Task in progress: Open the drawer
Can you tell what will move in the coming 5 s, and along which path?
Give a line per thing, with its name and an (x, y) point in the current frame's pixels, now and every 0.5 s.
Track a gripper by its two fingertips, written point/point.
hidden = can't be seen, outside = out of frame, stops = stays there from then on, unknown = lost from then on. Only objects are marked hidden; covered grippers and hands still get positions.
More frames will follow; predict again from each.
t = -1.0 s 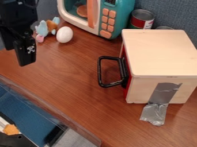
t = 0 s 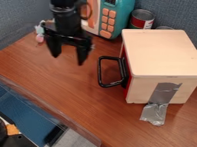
wooden drawer with red front: (147, 69) (147, 69) (147, 69) (147, 69) (147, 70) (138, 70) (124, 69) (109, 69) (99, 70) (98, 71) (100, 73)
black robot gripper: (56, 57)/(80, 65) (72, 63)/(97, 67) (84, 68)/(109, 71) (90, 75)/(110, 76) (93, 82)/(104, 82) (85, 83)/(93, 84) (70, 81)/(77, 82) (56, 79)/(62, 80) (45, 79)/(52, 80) (43, 84)/(50, 85) (44, 89)/(54, 90)

